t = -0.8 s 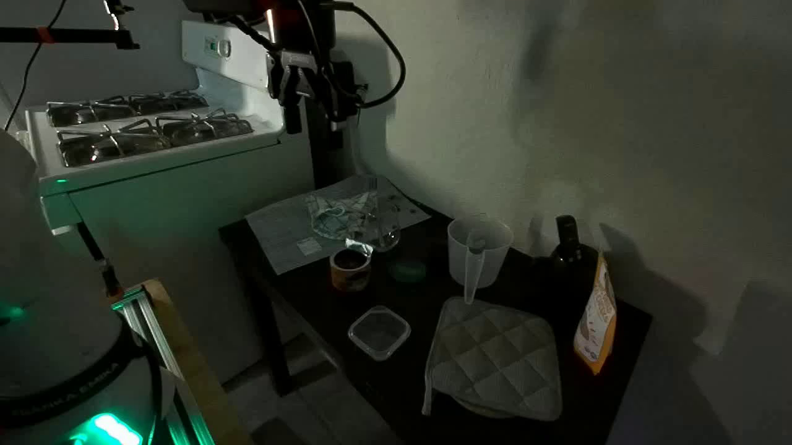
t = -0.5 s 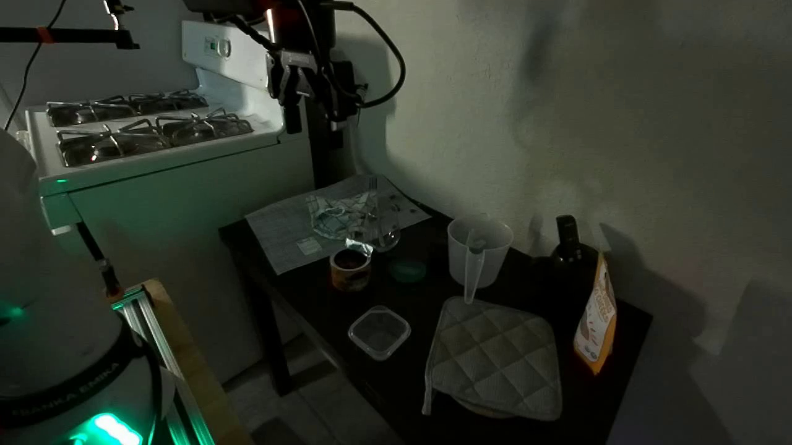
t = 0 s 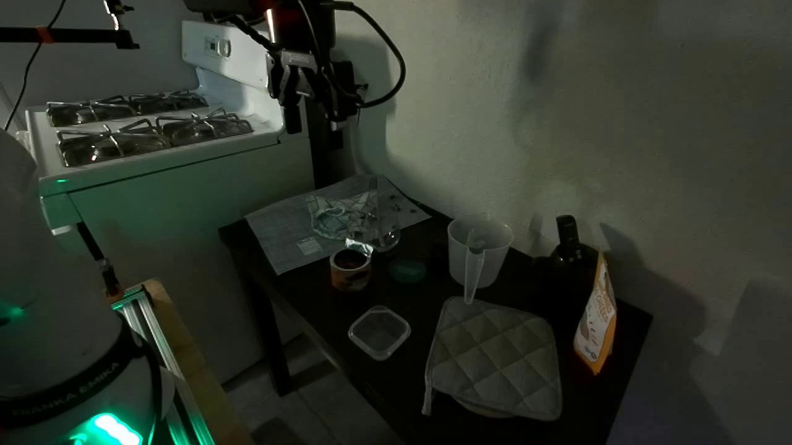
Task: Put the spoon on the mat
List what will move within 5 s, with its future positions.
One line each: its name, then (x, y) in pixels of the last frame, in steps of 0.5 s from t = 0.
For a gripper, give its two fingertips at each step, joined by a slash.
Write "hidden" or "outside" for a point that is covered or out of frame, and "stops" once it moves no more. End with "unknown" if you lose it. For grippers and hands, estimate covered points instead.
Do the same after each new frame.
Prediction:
clear plastic spoon: (377, 208) (377, 208) (377, 208) (377, 208) (377, 208) (377, 208) (377, 208) (377, 208) (377, 209) (376, 207) (377, 187)
gripper: (336, 149)/(298, 135) (336, 149)/(298, 135) (334, 149)/(297, 134) (337, 141)/(310, 126) (377, 141)/(356, 131) (376, 154)/(363, 142) (376, 162)/(362, 149) (382, 178)/(368, 165) (378, 183)/(372, 178) (378, 181)/(377, 180) (383, 162)/(383, 161)

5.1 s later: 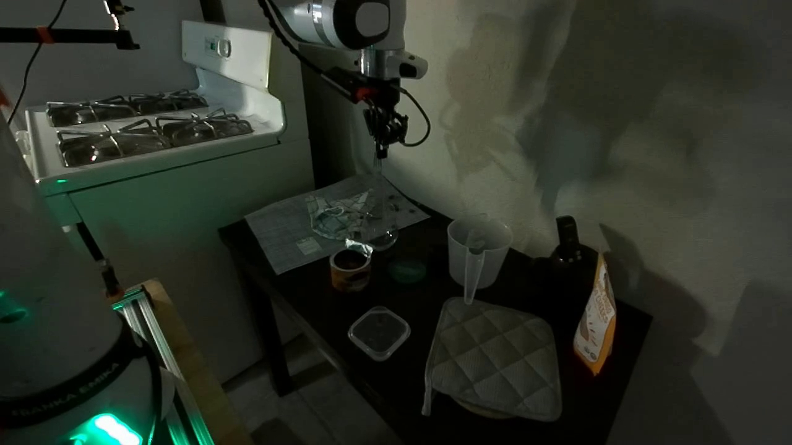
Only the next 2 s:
clear plastic spoon: (377, 184) (369, 146) (352, 144) (378, 170) (366, 185)
gripper: (384, 157)/(383, 156) (367, 113)/(366, 113) (336, 113)/(335, 113) (368, 150)/(367, 151) (361, 163)/(356, 164)

